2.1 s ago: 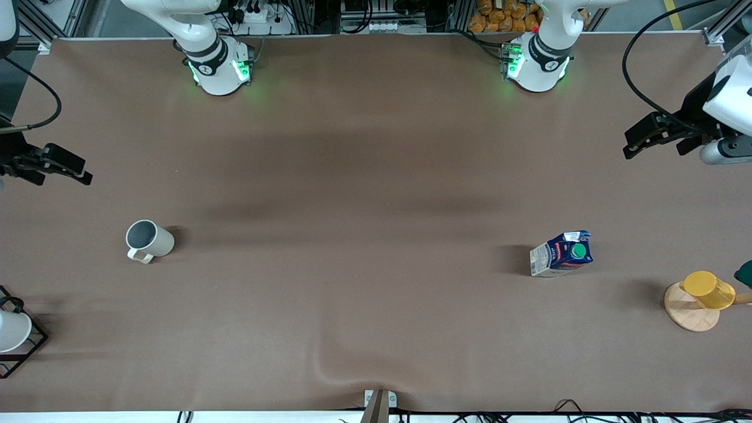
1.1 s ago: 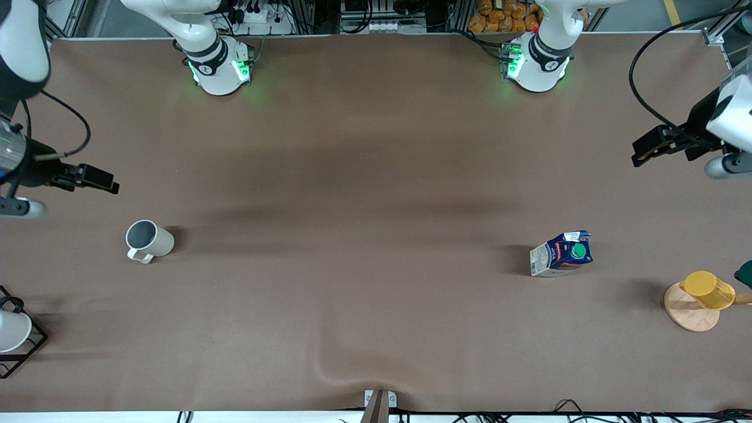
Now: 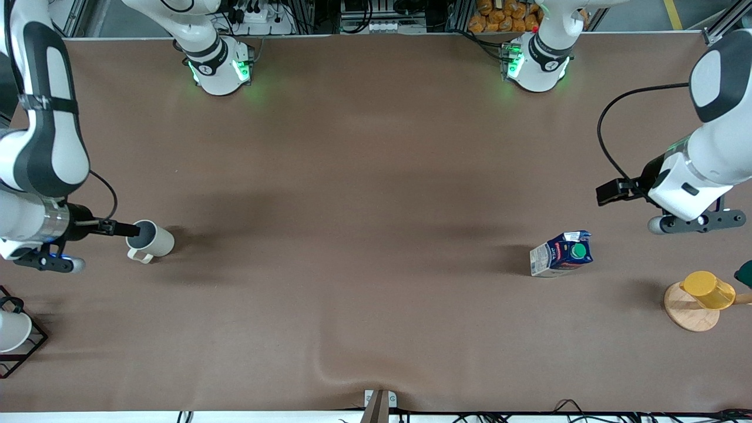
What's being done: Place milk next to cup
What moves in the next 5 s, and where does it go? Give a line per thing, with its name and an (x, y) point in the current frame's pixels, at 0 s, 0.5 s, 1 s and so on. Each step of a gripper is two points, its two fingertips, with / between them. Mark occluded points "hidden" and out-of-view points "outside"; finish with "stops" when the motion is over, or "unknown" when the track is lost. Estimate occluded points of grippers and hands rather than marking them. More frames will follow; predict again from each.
grey mug: (150, 240) (150, 240) (152, 240) (159, 240) (169, 240) (248, 238) (314, 237) (355, 234) (382, 223) stops
blue and white milk carton: (560, 254) (560, 254) (560, 254) (560, 254) (560, 254) (560, 254) (560, 254) (560, 254) (559, 255) (532, 242) (504, 227)
robot's left gripper: (600, 203)/(644, 198) (587, 211)/(628, 207) (577, 222)/(617, 219) (567, 235)/(606, 232) (566, 244)/(605, 242) (562, 248)/(600, 246) (558, 251)/(594, 249) (563, 251)/(584, 250) (566, 253)/(581, 252) (559, 243)/(574, 243) (508, 220)/(524, 219)
robot's right gripper: (103, 226)/(136, 232) (96, 242)/(127, 242) (117, 244)/(140, 243) (133, 242)/(134, 242) (150, 237)/(152, 238) (234, 230)/(236, 230) (308, 228)/(309, 229) (347, 223)/(348, 224) (374, 212)/(375, 213) (371, 207)/(382, 219) (334, 203)/(358, 227)

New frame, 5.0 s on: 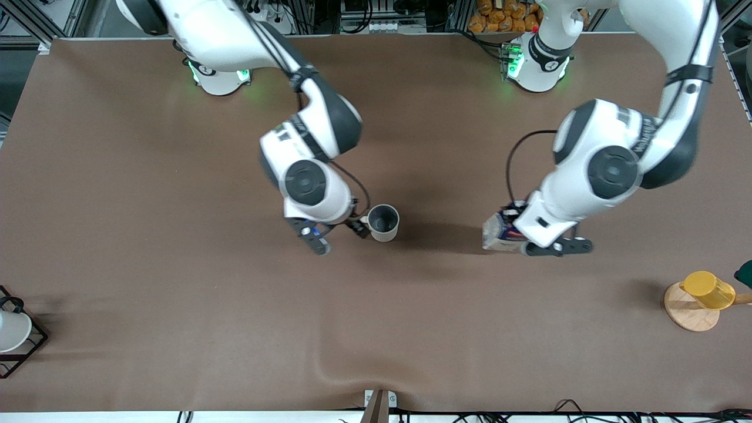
blue and white milk carton: (508, 229) (446, 201) (407, 177) (397, 176) (391, 179) (387, 182) stops
robot's left gripper: (512, 221)/(528, 220) (443, 192)/(459, 189) (396, 167)/(410, 164) (378, 168)/(393, 165) (377, 172)/(391, 169) (376, 175)/(392, 172) (369, 177)/(398, 173) (382, 174)/(420, 166) (517, 179)/(563, 164) (622, 192)/(669, 181) (636, 184)/(686, 176)
robot's right gripper: (337, 203)/(361, 227) (254, 213)/(286, 232) (173, 221)/(210, 234) (92, 215)/(133, 220) (65, 176)/(110, 178) (53, 171)/(97, 170) stops

